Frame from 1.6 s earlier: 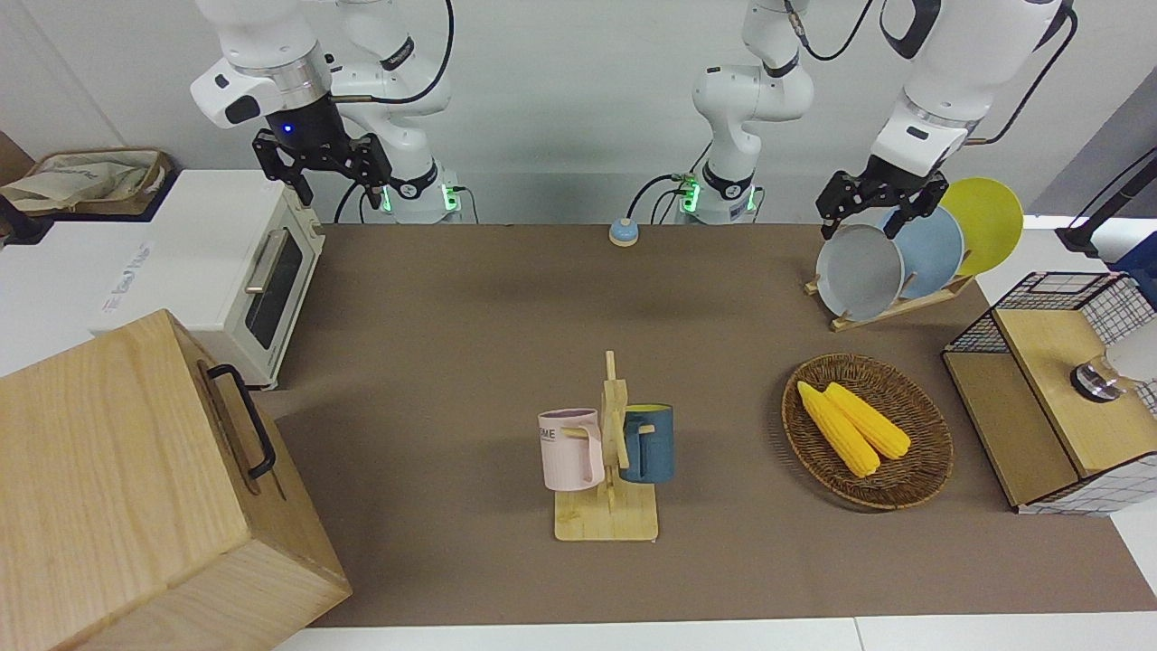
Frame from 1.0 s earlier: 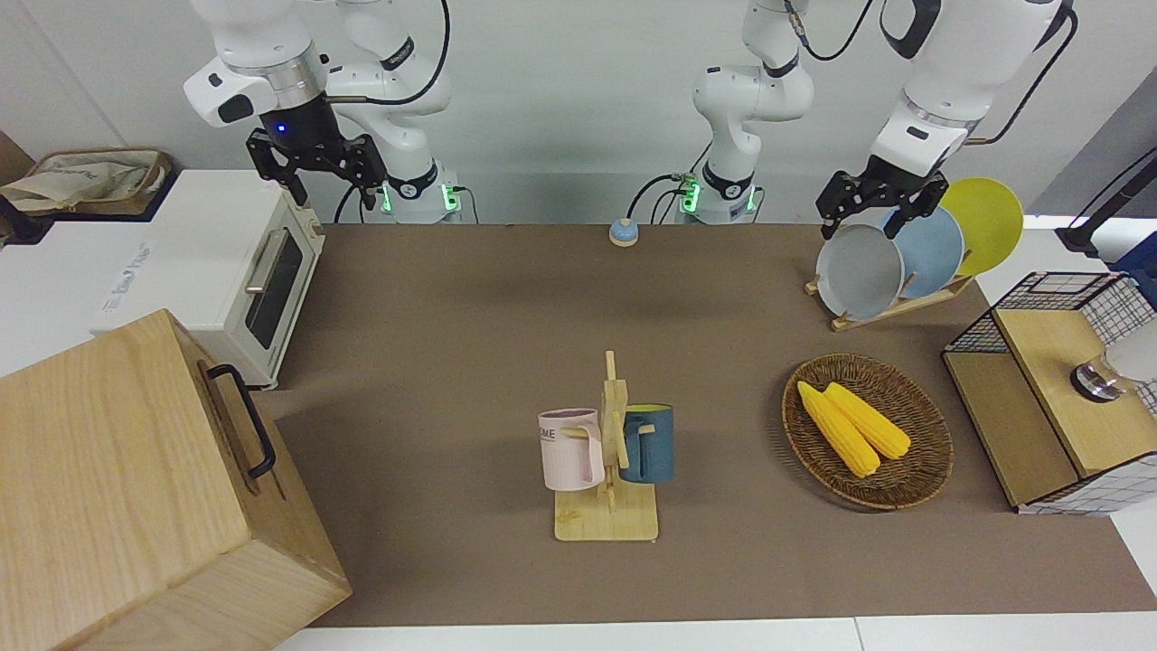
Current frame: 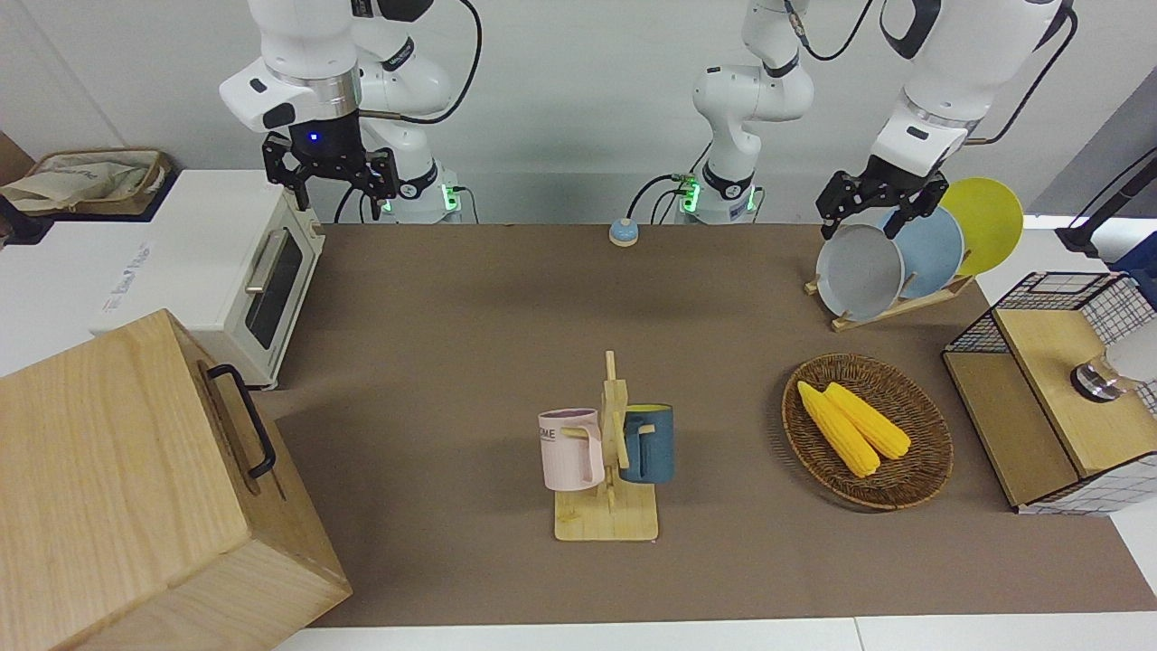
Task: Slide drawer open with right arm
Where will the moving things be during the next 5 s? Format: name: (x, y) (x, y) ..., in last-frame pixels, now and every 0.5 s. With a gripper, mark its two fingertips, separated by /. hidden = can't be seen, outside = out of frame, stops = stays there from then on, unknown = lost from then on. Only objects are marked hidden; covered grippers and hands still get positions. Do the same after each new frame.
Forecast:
robot's right gripper: (308, 207)/(375, 216) (324, 220)/(392, 234) (346, 245)/(407, 263) (371, 270)/(417, 288) (367, 288)/(401, 310) (334, 294)/(368, 316) (303, 315)/(339, 337) (264, 333)/(301, 356) (237, 348)/(274, 371) (210, 365)/(250, 385) (213, 374)/(245, 390)

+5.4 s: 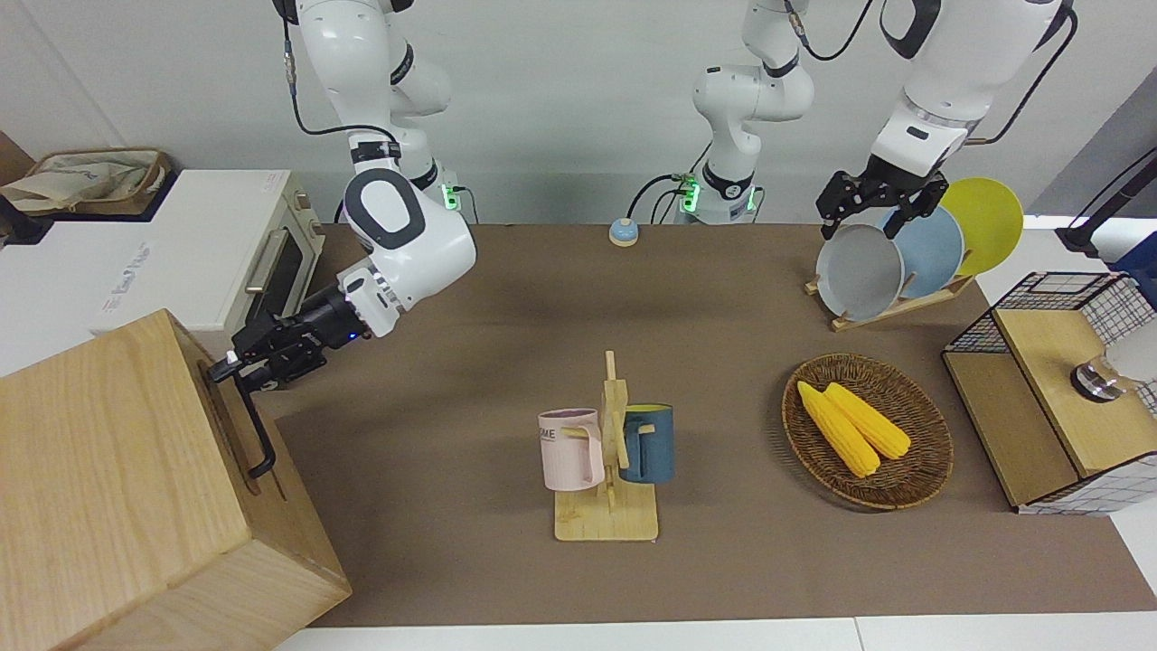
wooden drawer with black handle: (130, 494) (130, 494) (130, 494) (132, 493) (163, 477) (198, 460) (233, 441) (263, 426) (291, 411) (304, 405) (317, 398)
small green box: hidden hidden hidden hidden hidden (227, 424) (264, 403) (296, 387) (325, 371) (339, 364) (353, 356)
robot's right gripper: (212, 377)/(238, 390) (219, 384)/(236, 392) (227, 389)/(236, 394) (229, 389)/(238, 393) (258, 375)/(266, 380) (297, 357)/(304, 361) (333, 339)/(340, 344) (368, 322)/(375, 327) (392, 309)/(398, 314) (407, 300)/(412, 305) (416, 295)/(422, 300)

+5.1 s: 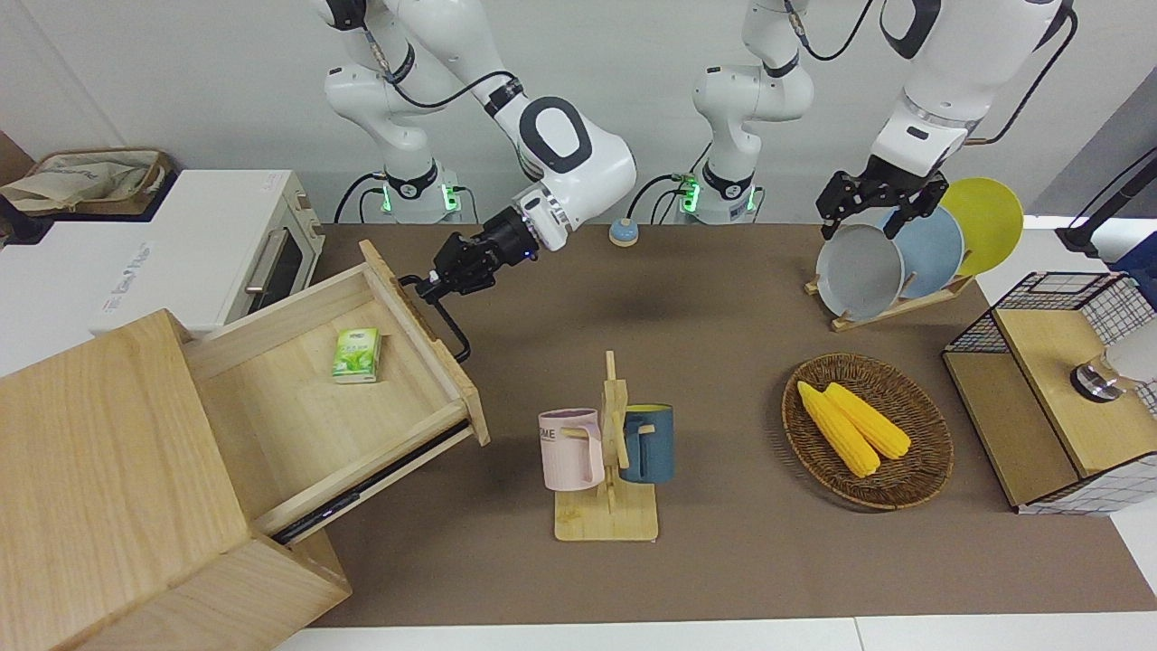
robot's right gripper: (420, 293)/(425, 298) (427, 289)/(432, 294) (428, 288)/(433, 292) (428, 269)/(451, 292) (430, 264)/(461, 293) (464, 256)/(495, 283) (482, 244)/(518, 268) (463, 217)/(514, 239) (425, 206)/(484, 221) (377, 195)/(440, 205) (333, 204)/(396, 210)

